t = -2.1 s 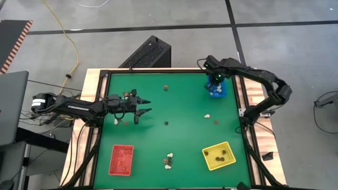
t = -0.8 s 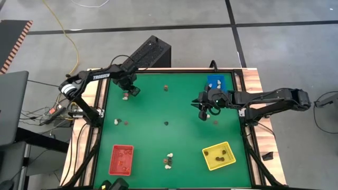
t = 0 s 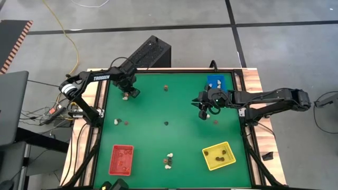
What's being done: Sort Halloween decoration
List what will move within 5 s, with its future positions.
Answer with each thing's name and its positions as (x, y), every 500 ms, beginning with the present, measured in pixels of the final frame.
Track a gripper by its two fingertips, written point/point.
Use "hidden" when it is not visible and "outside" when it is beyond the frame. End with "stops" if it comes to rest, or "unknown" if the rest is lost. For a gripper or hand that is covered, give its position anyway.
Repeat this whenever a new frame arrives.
black decoration: (125, 95) (125, 95) (125, 95) (126, 94) hidden (196, 146) (212, 155) stops
robot's left gripper: (129, 92)/(133, 94) (129, 92)/(133, 94) (129, 93)/(132, 95) (133, 94)/(135, 95) (170, 114)/(170, 116) (200, 148)/(198, 150) (215, 156)/(214, 159) (215, 155)/(213, 160) (203, 144)/(201, 150) (183, 122)/(182, 127) (153, 100)/(154, 104)
robot's right gripper: (191, 103)/(192, 100) (191, 103)/(192, 100) (191, 103)/(192, 100) (192, 104)/(192, 101) (192, 105)/(193, 102) (204, 108)/(205, 105) (214, 119)/(215, 116) (219, 135)/(220, 133) (221, 144)/(222, 142) (224, 147)/(225, 144) (208, 127)/(209, 123)

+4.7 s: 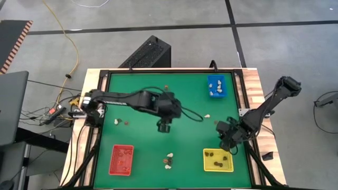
robot's left gripper: (174, 112)/(174, 117) (136, 98)/(138, 102) (124, 116)/(126, 119) (127, 117)/(128, 123) (125, 119)/(126, 125) (128, 120)/(128, 125) (127, 122)/(128, 125) (128, 126)/(128, 129) (127, 147)/(127, 149) (124, 151)/(125, 154) (123, 150)/(124, 154)
robot's right gripper: (218, 138)/(219, 135) (204, 121)/(205, 117) (198, 113)/(198, 110) (197, 117)/(198, 114) stops

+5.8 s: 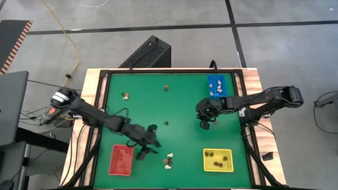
white ghost decoration: (170, 155) (170, 155) hidden hidden hidden hidden (214, 91) (217, 90) (219, 94) stops
white ghost decoration: (168, 167) (167, 169) (164, 176) stops
black decoration: (170, 159) (169, 162) (167, 171) stops
black decoration: (170, 163) (170, 167) (175, 185) (181, 185) stops
robot's left gripper: (161, 147)/(158, 153) (176, 151)/(172, 157) (173, 152)/(171, 157) (173, 154)/(171, 158) (174, 153)/(173, 155) (204, 115)/(203, 118) (216, 90)/(217, 92) (217, 86)/(219, 91) (187, 77)/(188, 84) (149, 87)/(151, 94) (148, 101)/(149, 108)
robot's right gripper: (196, 118)/(197, 115) (196, 126)/(196, 123) (198, 133)/(198, 130) (202, 136)/(202, 133) (210, 136)/(210, 133) (212, 128)/(212, 125) (214, 121)/(214, 117) (215, 120)/(215, 117) (214, 123)/(214, 119) (193, 122)/(193, 119) (168, 123)/(169, 116)

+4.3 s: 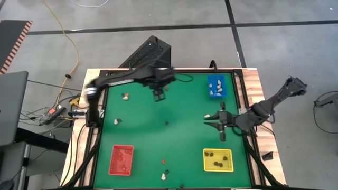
black decoration: (166, 123) (166, 123) (166, 123) (166, 123) (172, 126) (188, 137) (203, 153) (208, 160) stops
robot's left gripper: (157, 81)/(159, 88) (151, 97)/(153, 104) (142, 98)/(144, 105) (143, 100)/(145, 107) (143, 99)/(145, 107) (143, 100)/(145, 107) (143, 100)/(145, 107) (143, 100)/(145, 108) (144, 101)/(145, 108) (144, 104)/(145, 111) (144, 104)/(145, 112)
robot's right gripper: (204, 122)/(204, 119) (176, 122)/(177, 118) (165, 124)/(166, 118) (164, 125)/(166, 119) (167, 125)/(167, 122) (200, 146)/(200, 143) (218, 161)/(220, 158) (209, 168)/(211, 161) (190, 188)/(187, 178) outside/(179, 186) outside/(179, 183)

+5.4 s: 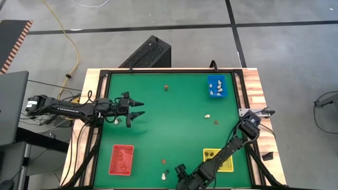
robot's left gripper: (144, 104)/(145, 111) (144, 104)/(145, 111) (144, 105)/(145, 112) (145, 107)/(145, 114) (145, 111)/(144, 118) (145, 109)/(144, 117) (144, 103)/(145, 111) (143, 99)/(145, 107) stops
robot's right gripper: outside/(179, 183) outside/(181, 187) (198, 170)/(197, 165) (218, 162)/(219, 157) (218, 154)/(220, 146) (206, 122)/(209, 115) (174, 91)/(178, 87) (163, 90)/(168, 87) (165, 88)/(169, 86) (173, 94)/(176, 91) (204, 112)/(207, 109)

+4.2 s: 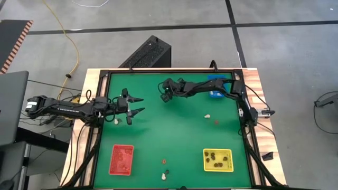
white ghost decoration: (207, 116) hidden hidden hidden hidden hidden hidden (213, 83) stops
robot's right gripper: (166, 90)/(169, 88) (190, 102)/(192, 98) (206, 116)/(210, 112) (208, 120)/(210, 114) (206, 117)/(207, 115) (208, 102)/(208, 102) (219, 83)/(219, 83) (219, 84)/(222, 81) (214, 111)/(219, 107) (213, 122)/(218, 118) (213, 124)/(217, 120)

